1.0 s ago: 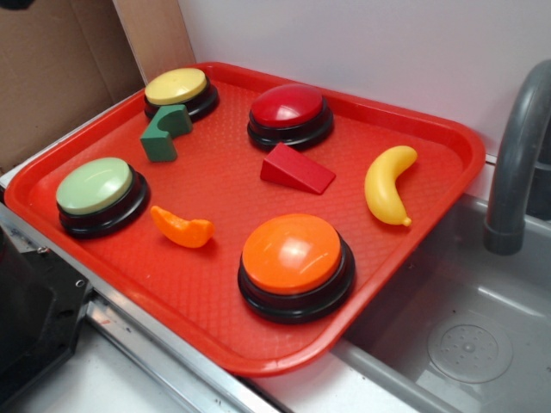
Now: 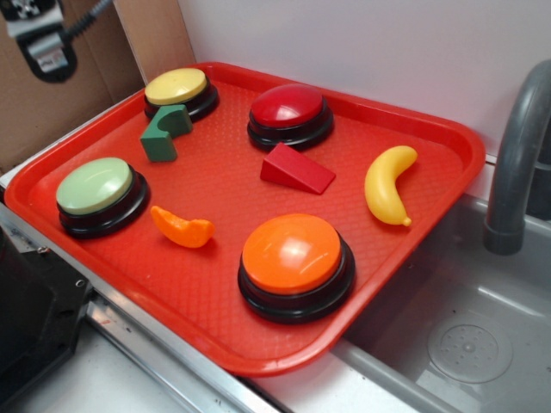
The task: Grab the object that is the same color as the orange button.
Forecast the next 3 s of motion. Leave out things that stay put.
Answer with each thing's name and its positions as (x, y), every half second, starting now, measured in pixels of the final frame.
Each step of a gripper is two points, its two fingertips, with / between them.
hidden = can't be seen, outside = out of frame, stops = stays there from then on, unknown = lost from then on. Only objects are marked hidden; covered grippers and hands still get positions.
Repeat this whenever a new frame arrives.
orange toy fruit slice: (182, 229) (182, 229) (182, 229) (182, 229) (173, 213) (149, 173) (126, 132)
robot's right gripper: (63, 32)/(76, 72) (142, 100)/(126, 153) (198, 153)/(170, 206) (229, 212)/(194, 263) (233, 229)/(208, 266) (226, 236)/(209, 264) (174, 134)/(175, 161)

